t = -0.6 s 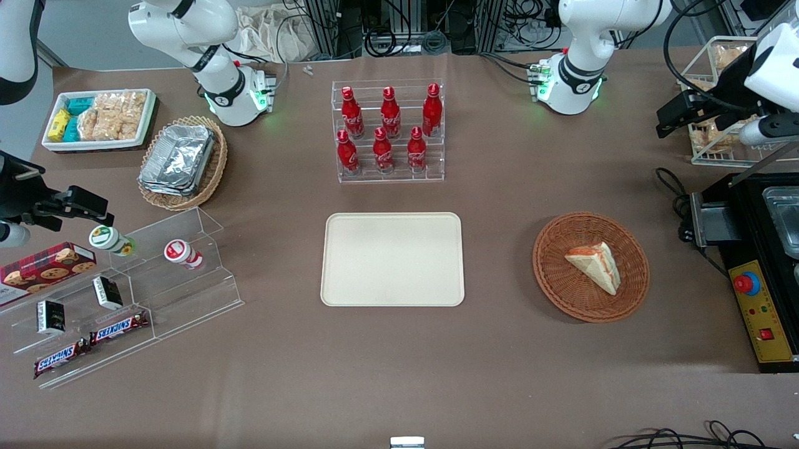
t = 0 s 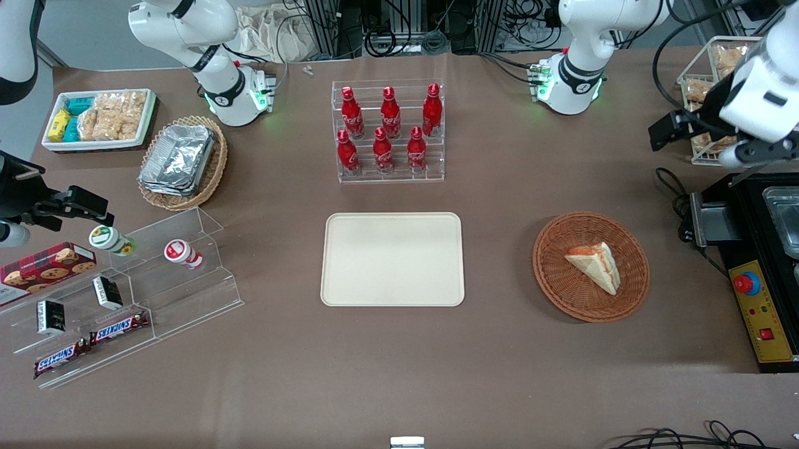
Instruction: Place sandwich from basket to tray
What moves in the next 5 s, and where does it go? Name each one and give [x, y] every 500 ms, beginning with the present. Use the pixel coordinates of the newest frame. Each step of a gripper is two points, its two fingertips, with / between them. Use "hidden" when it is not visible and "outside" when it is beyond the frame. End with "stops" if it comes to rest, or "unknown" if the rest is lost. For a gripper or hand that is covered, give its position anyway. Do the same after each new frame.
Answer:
triangular sandwich: [597, 266] [597, 266] [597, 266] [597, 266] [600, 270] [540, 257] [467, 243] [445, 254] stops
gripper: [654, 153]/[705, 145] [636, 214]/[673, 194] [602, 251]/[623, 226] [592, 269]/[609, 243] [597, 268]/[603, 258] [559, 230]/[565, 226] [456, 224]/[462, 223] [442, 240]/[447, 240] [426, 254]/[449, 249] [463, 250]/[501, 235] [540, 192]/[585, 183]

